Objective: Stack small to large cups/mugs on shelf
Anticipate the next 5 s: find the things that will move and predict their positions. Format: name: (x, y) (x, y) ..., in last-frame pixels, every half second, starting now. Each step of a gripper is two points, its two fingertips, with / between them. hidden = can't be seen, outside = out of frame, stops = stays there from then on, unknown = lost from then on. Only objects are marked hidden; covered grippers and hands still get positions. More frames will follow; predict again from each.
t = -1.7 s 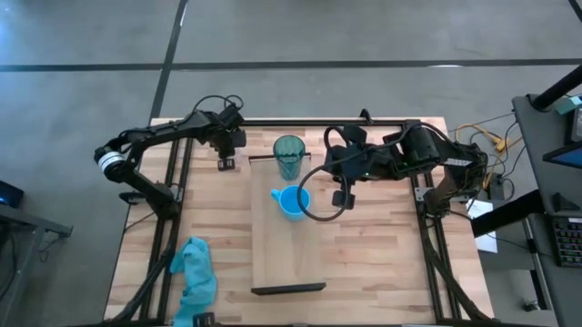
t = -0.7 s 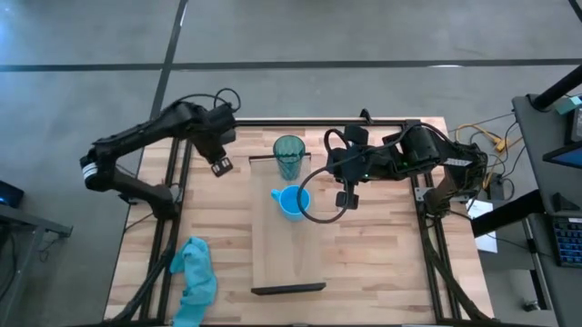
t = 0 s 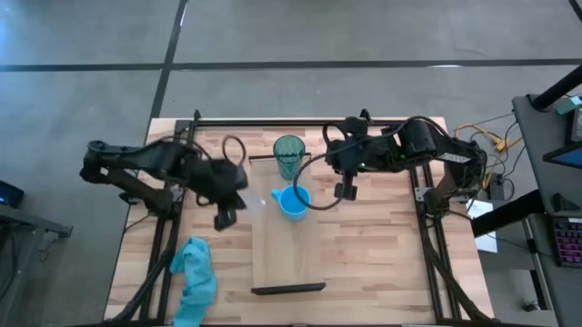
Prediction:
clear plastic cup: (250, 202) (277, 233) (289, 250) (292, 252) (292, 251) (291, 249) hidden (291, 249) stops
robot's left gripper: (248, 206)/(248, 206) (275, 240)/(275, 240) (291, 258)/(291, 258) (294, 260)/(294, 260) (293, 262)/(293, 262) (296, 260)/(296, 265) (303, 260)/(303, 265) (302, 225)/(303, 228) (296, 208)/(296, 208) (297, 198)/(297, 198) (297, 200)/(297, 200)
robot's right gripper: (326, 160)/(326, 160) (327, 154)/(327, 154) (337, 154)/(337, 154) (346, 152)/(346, 152) (348, 153)/(348, 153) (351, 152)/(351, 152) (352, 152)/(352, 152) (348, 174)/(348, 174) (324, 188)/(324, 188) (315, 187)/(315, 187) (308, 187)/(308, 187)

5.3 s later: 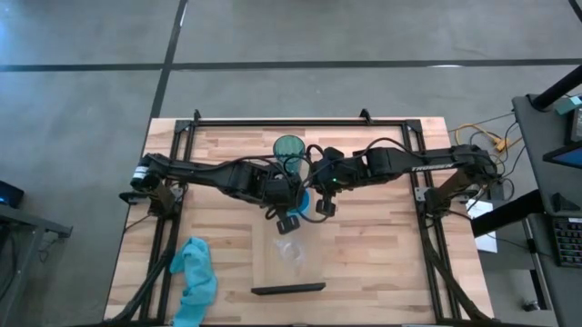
robot's left gripper: (298, 201)/(298, 201) (297, 204)/(297, 204) (296, 207)/(296, 207) (297, 208)/(297, 208) (297, 206)/(297, 206) (283, 190)/(283, 190) (238, 167)/(238, 167) (231, 163)/(231, 163) (212, 145)/(212, 145) (209, 161)/(209, 161) (203, 183)/(203, 183)
robot's right gripper: (310, 186)/(310, 186) (307, 190)/(307, 190) (302, 194)/(302, 194) (301, 194)/(301, 194) (302, 193)/(302, 193) (322, 178)/(322, 178) (359, 160)/(359, 160) (385, 163)/(385, 163) (395, 160)/(395, 160) (401, 162)/(401, 162) (402, 171)/(402, 171)

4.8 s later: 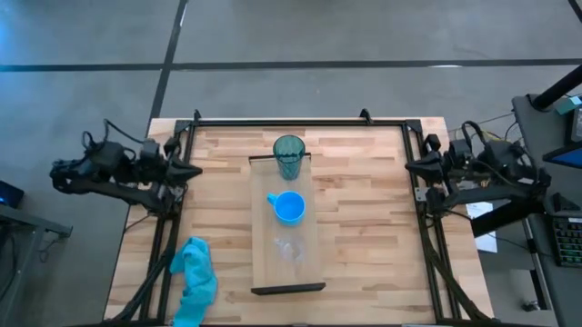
robot's left gripper: (207, 170)/(207, 170) (202, 202)/(202, 202) (193, 215)/(193, 215) (199, 216)/(199, 216) (208, 213)/(208, 213) (209, 216)/(209, 216) stops
robot's right gripper: (404, 166)/(404, 166) (393, 177)/(393, 177) (386, 183)/(386, 183) (383, 187)/(383, 187) (379, 189)/(379, 189) (373, 192)/(373, 192) stops

